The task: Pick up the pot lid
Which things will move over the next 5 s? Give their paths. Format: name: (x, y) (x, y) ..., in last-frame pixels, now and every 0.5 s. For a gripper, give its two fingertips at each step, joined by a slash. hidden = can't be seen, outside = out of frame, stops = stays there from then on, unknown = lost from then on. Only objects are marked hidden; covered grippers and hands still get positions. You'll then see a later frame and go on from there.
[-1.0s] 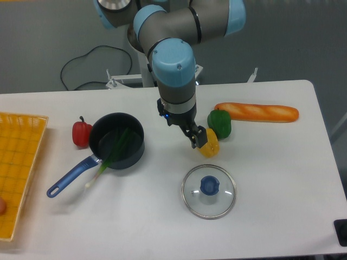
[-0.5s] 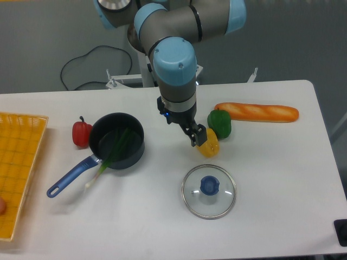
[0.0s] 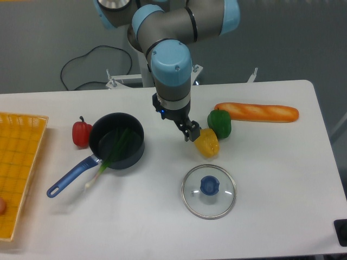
gripper: (186, 137)/(165, 117) (187, 140)/(166, 120) (195, 156)/(172, 137) (213, 172)/(189, 153) (221, 184)/(199, 163) (217, 193)/(207, 166) (219, 203)/(212, 176) (217, 202)/(211, 175) (212, 205)/(207, 177) (212, 207)/(207, 179) (203, 204)/(199, 176)

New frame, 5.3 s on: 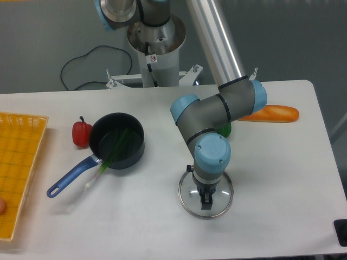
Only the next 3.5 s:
glass pot lid with blue knob: (206, 192) (206, 192) (206, 193) (207, 191) (207, 184) (209, 167) (206, 153) (200, 150)
gripper: (204, 201)/(203, 173) (206, 201)/(207, 173) (207, 200)/(208, 178) (209, 195)/(209, 179) (209, 188)/(207, 173) (214, 163)/(208, 148) (213, 154)/(204, 140) (204, 150)/(192, 138)

